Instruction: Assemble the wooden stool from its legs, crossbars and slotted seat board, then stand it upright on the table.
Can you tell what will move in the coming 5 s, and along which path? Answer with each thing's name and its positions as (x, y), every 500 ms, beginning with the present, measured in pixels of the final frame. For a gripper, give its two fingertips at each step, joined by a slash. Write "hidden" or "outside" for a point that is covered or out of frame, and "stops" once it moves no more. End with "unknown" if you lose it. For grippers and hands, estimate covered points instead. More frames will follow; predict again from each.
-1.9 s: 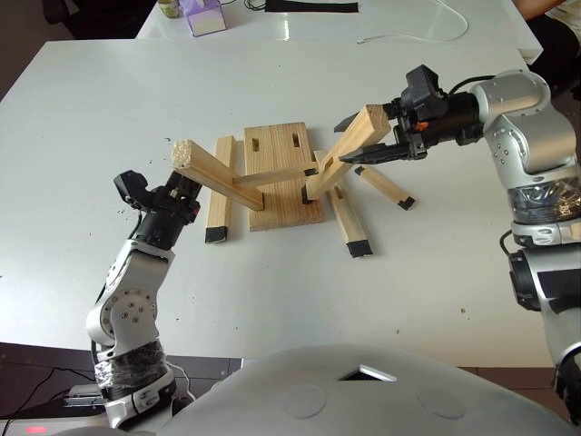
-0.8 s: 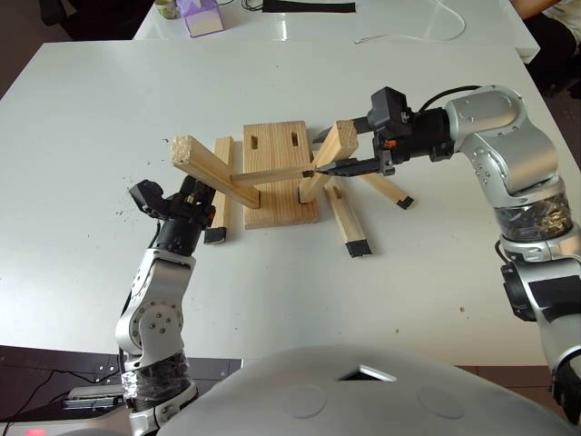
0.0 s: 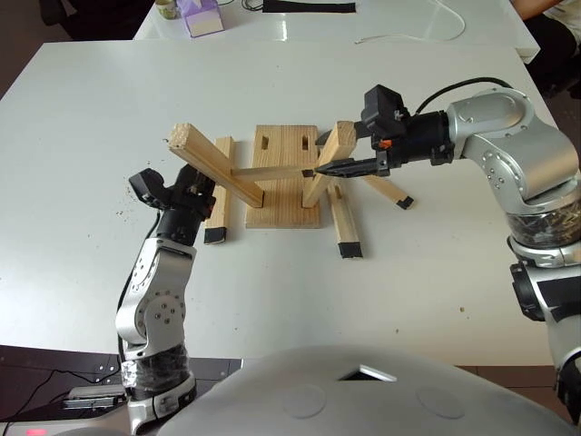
slotted wooden seat board: (284, 175) (291, 169) (286, 168) (282, 166) (287, 165) (298, 164) (306, 167) (308, 168) (309, 168) (307, 168) (302, 168)
wooden stool leg: (217, 167) (225, 154) (216, 154) (215, 154) (221, 154) (241, 149) (250, 152) (254, 153) (256, 153) (256, 151) (252, 148)
wooden stool leg: (330, 163) (335, 159) (325, 154) (325, 151) (330, 152) (344, 152) (353, 157) (357, 157) (359, 156) (359, 158) (355, 164)
short wooden crossbar: (273, 173) (280, 163) (271, 162) (271, 162) (276, 163) (292, 161) (301, 165) (304, 166) (306, 165) (306, 165) (301, 166)
wooden stool leg with black-taped end: (340, 204) (340, 204) (338, 204) (338, 204) (342, 204) (345, 205) (350, 207) (352, 207) (353, 207) (356, 207) (360, 207)
left gripper: (202, 154)/(207, 156) (73, 0)/(83, 0) (290, 147)/(294, 150) outside (180, 134)/(186, 137) (212, 131)/(218, 134) (221, 131)/(226, 134) (208, 138)/(213, 140) (191, 146)/(196, 147) (188, 151)/(193, 152) (205, 151)/(210, 153)
right gripper: (315, 143)/(314, 170) (324, 136)/(320, 163) (312, 133)/(310, 159) (312, 131)/(311, 157) (317, 132)/(316, 159) (332, 131)/(331, 158) (333, 120)/(330, 158) (358, 124)/(354, 151) (391, 131)/(386, 143) (402, 144)/(397, 146) (380, 163)/(377, 166)

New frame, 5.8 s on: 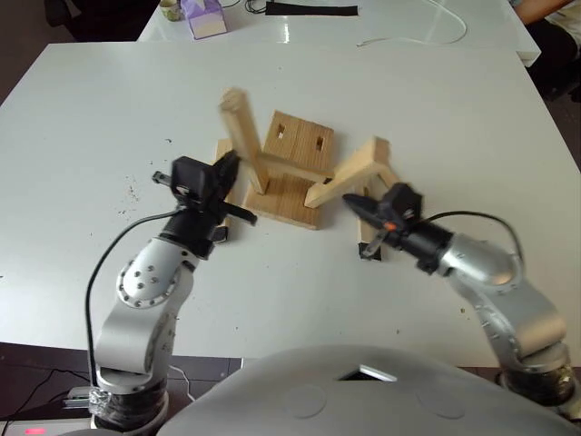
slotted wooden seat board: (293, 169) (292, 173) (291, 177) (291, 182) (291, 189) (287, 193) (282, 195) (282, 190) (287, 187) (294, 187) (295, 186)
wooden stool leg: (245, 143) (235, 139) (224, 135) (217, 132) (215, 129) (205, 128) (197, 128) (218, 109) (270, 91) (314, 86) (326, 89)
wooden stool leg: (350, 173) (324, 178) (299, 183) (275, 188) (250, 194) (221, 198) (206, 199) (199, 173) (211, 129) (232, 101) (243, 96)
short wooden crossbar: (294, 168) (278, 166) (263, 165) (249, 163) (237, 163) (222, 166) (214, 168) (220, 149) (247, 121) (275, 105) (285, 104)
wooden stool leg with black-taped end: (221, 189) (220, 189) (220, 190) (219, 190) (217, 191) (207, 192) (199, 192) stops
short wooden crossbar: (398, 188) (401, 188) (405, 187) (409, 187) (413, 187) stops
left gripper: (232, 151)/(238, 154) (235, 159)/(239, 162) (237, 168)/(241, 170) (244, 189)/(246, 192) (256, 229)/(257, 233) (265, 248)/(266, 252) (261, 246)/(263, 250) (257, 227)/(259, 230) (254, 199)/(256, 203) (248, 181)/(251, 184) (236, 169)/(240, 173)
right gripper: (346, 194)/(343, 198) (328, 191)/(326, 195) (311, 187)/(310, 191) (308, 177)/(307, 181) (327, 159)/(326, 163) (335, 154)/(334, 158) (320, 158)/(319, 162) (321, 162)/(320, 165) (325, 184)/(325, 188) (329, 200)/(328, 204) (340, 191)/(340, 194)

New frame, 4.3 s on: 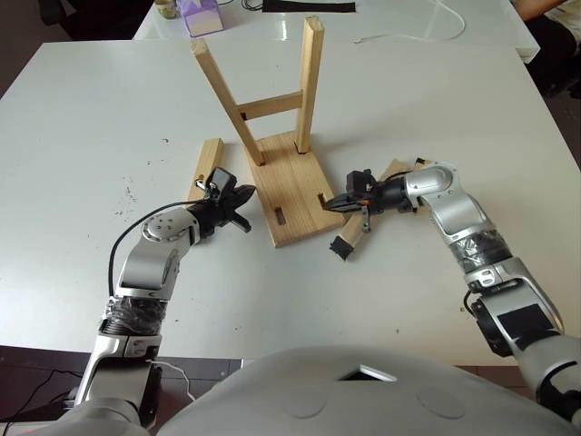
wooden stool leg: (309, 85) (321, 88) (334, 91) (339, 92) stops
wooden stool leg: (228, 103) (239, 98) (250, 93) (254, 91) stops
short wooden crossbar: (271, 105) (281, 105) (292, 104) stops
short wooden crossbar: (417, 186) (417, 186) (417, 186) (416, 186) (415, 186) (414, 185) (411, 184) (405, 171) (377, 121) (349, 72) (331, 46)
left gripper: (252, 185)/(255, 189) (241, 174)/(244, 178) (230, 163)/(233, 166) (227, 142)/(231, 145) (231, 115)/(235, 118) (234, 94)/(238, 96) (232, 94)/(236, 97) (233, 91)/(239, 94) (257, 56)/(265, 58) (281, 21)/(291, 22) (294, 0)/(307, 0)
right gripper: (324, 204)/(323, 208) (336, 195)/(335, 198) (348, 185)/(347, 188) (368, 184)/(364, 189) (395, 189)/(386, 197) (416, 193)/(403, 202) (420, 197)/(402, 198) (421, 187)/(406, 192) (399, 145)/(386, 153) (376, 103)/(367, 114) (362, 80)/(357, 93)

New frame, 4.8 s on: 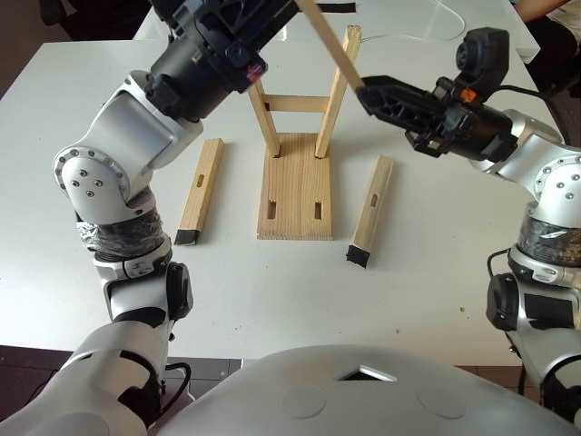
wooden stool leg with black-taped end: (201, 192) (201, 192) (201, 192) (201, 192) (201, 192) (217, 193) (234, 193) (234, 193) (233, 193) (228, 193) (228, 199)
short wooden crossbar: (332, 42) (329, 52) (327, 61) (282, 80) (176, 113) (179, 146) (205, 171) (212, 163) (215, 162) (211, 167) (209, 172)
left gripper: (295, 0)/(307, 0) (293, 0)/(307, 1) (290, 0)/(308, 2) (252, 23)/(270, 27) (161, 79)/(176, 86) (172, 119)/(185, 128) (204, 145)/(215, 156) (213, 138)/(222, 151) (220, 138)/(226, 152) (216, 145)/(223, 159) (212, 151)/(219, 164)
right gripper: (362, 78)/(356, 91) (362, 83)/(359, 97) (362, 87)/(363, 103) (379, 92)/(378, 110) (423, 97)/(409, 116) (421, 97)/(405, 116) (409, 95)/(394, 114) (401, 92)/(387, 112) (395, 91)/(382, 112) (390, 93)/(379, 114) (384, 100)/(373, 119)

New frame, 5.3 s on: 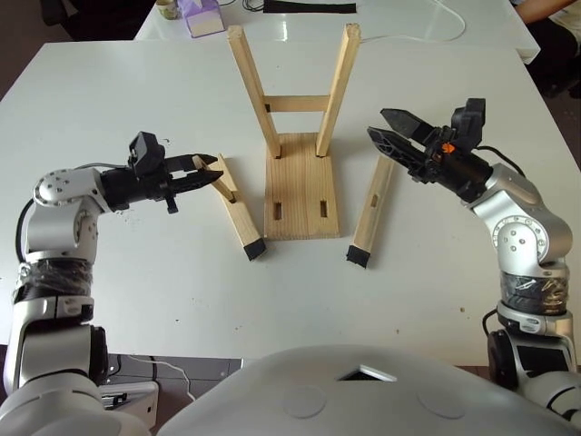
wooden stool leg with black-taped end: (234, 206) (236, 200) (238, 193) (236, 198) stops
short wooden crossbar: (214, 179) (217, 173) (220, 168) (219, 173) (221, 176) (219, 177) (222, 174) (222, 174) (221, 174) stops
left gripper: (218, 159)/(223, 173) (221, 157)/(227, 172) (223, 154)/(230, 171) (202, 154)/(216, 172) (165, 112)/(189, 122) (171, 77)/(201, 71) (180, 98)/(206, 91) (119, 119)/(149, 113) (114, 153)/(145, 147) (216, 206)/(242, 203) (231, 214)/(253, 213)
right gripper: (380, 111)/(368, 128) (376, 114)/(362, 130) (371, 116)/(357, 132) (387, 126)/(372, 136) (405, 127)/(389, 131) (405, 107)/(390, 105) (393, 110)/(377, 110) (389, 135)/(375, 135) (391, 156)/(377, 155) (399, 162)/(383, 161) (396, 161)/(379, 159)

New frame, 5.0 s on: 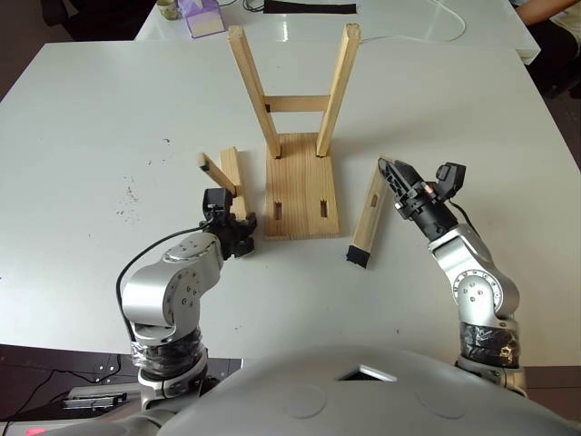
wooden stool leg with black-taped end: (236, 200) (227, 199) (212, 182) hidden (305, 7) (353, 35) (363, 53) (369, 64) (376, 64) (367, 64) (360, 140)
short wooden crossbar: (217, 175) (210, 173) (194, 155) hidden hidden (290, 0) (261, 11) (261, 20) (272, 20) (283, 16) (294, 146)
left gripper: (231, 214)/(253, 213) (212, 225)/(235, 226) (193, 207)/(215, 208) outside (283, 13)/(302, 20) (311, 80)/(334, 112) (314, 107)/(333, 142) (313, 114)/(331, 151) (312, 116)/(330, 154) (282, 126)/(304, 146) (170, 129)/(192, 122)
right gripper: (396, 161)/(379, 159) (406, 165)/(390, 161) (448, 114)/(427, 107) (463, 2)/(433, 0) outside outside outside outside outside (409, 0)/(413, 0) (336, 104)/(338, 130)

